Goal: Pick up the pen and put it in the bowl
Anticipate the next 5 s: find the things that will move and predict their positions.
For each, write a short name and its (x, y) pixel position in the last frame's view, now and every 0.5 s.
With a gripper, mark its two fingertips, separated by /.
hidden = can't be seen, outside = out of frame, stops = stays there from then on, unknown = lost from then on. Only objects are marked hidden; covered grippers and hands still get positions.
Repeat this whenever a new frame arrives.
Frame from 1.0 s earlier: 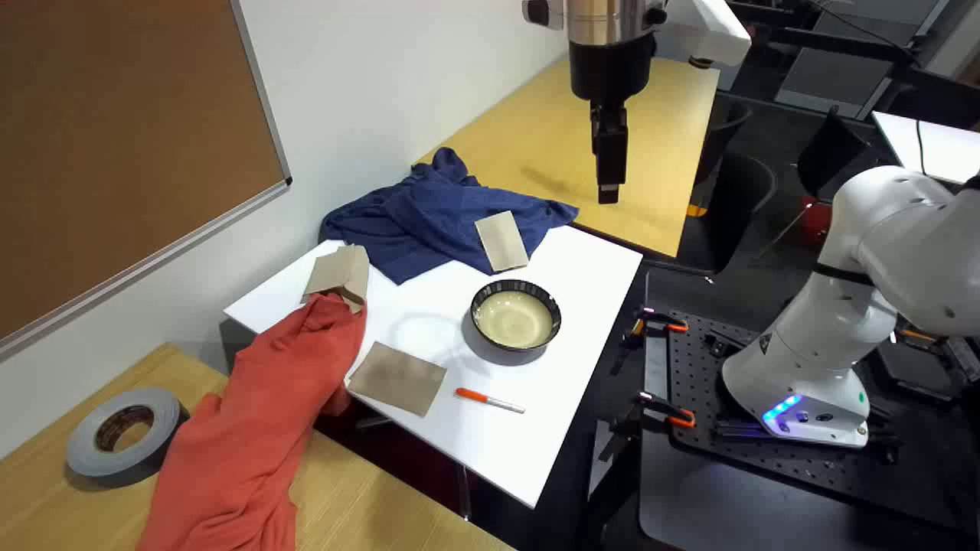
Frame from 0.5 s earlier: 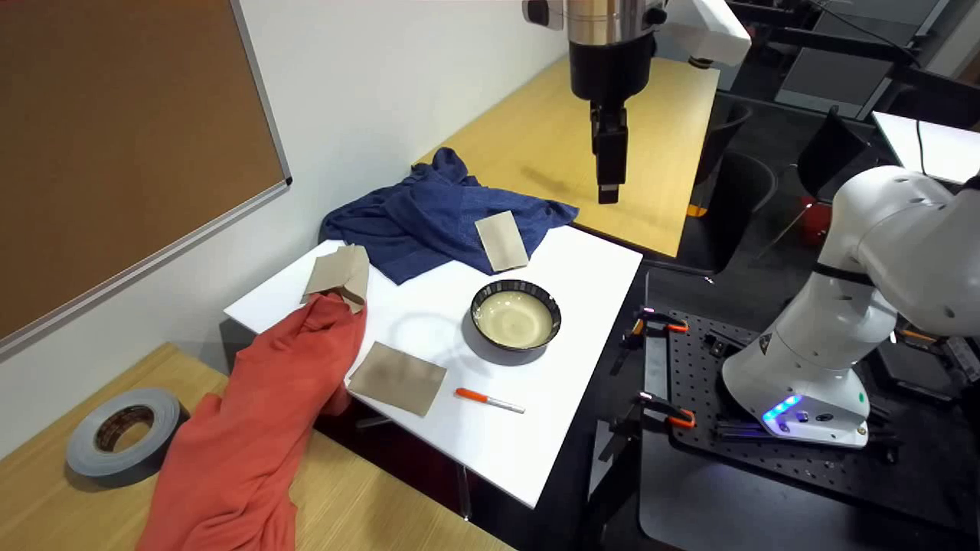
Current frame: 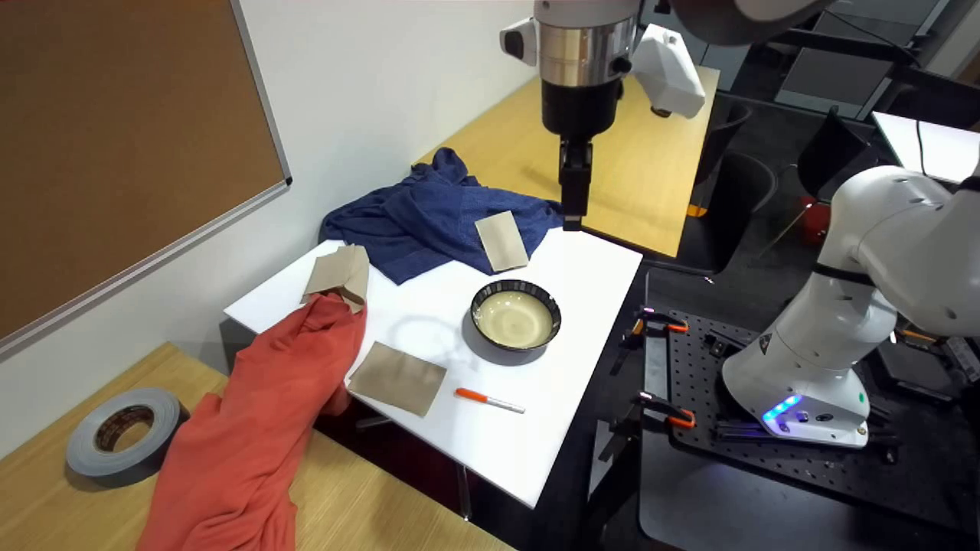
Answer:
gripper: (570, 182)/(571, 226) (530, 250)/(529, 295) (513, 300)/(511, 343) (511, 332)/(509, 375) (510, 343)/(507, 385) (511, 346)/(508, 387) (502, 365)/(499, 406) (499, 375)/(496, 416) (493, 383)/(491, 422) (490, 398)/(488, 413) (484, 399)/(484, 405)

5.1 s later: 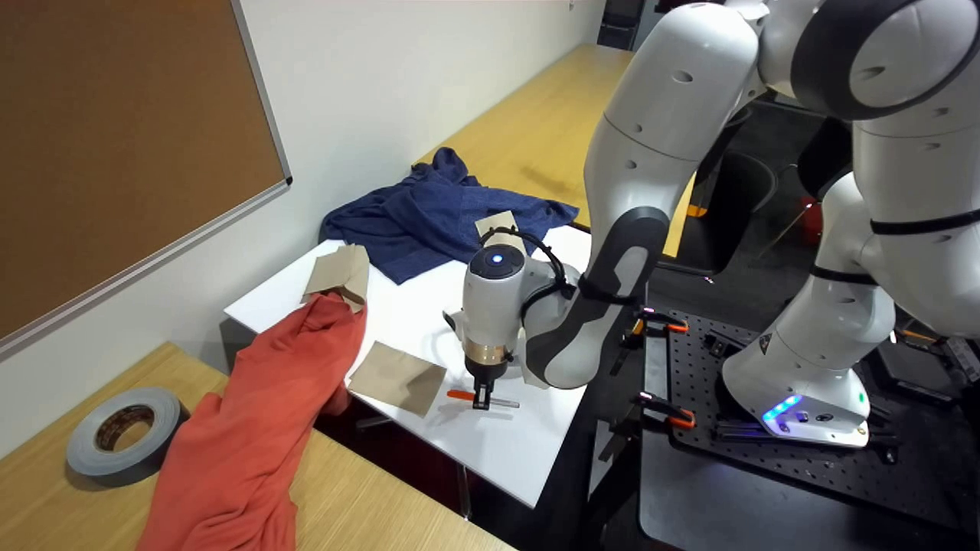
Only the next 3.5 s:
pen with orange cap: (482, 399) (480, 351) (491, 299) (502, 287) (513, 280) (516, 299) (515, 312) (511, 326)
gripper: (482, 397)/(482, 403) (477, 351)/(476, 356) (490, 295)/(487, 300) (503, 272)/(499, 275) (513, 276)/(509, 279) (517, 295)/(513, 298) (521, 299)/(510, 307) (527, 291)/(501, 311)

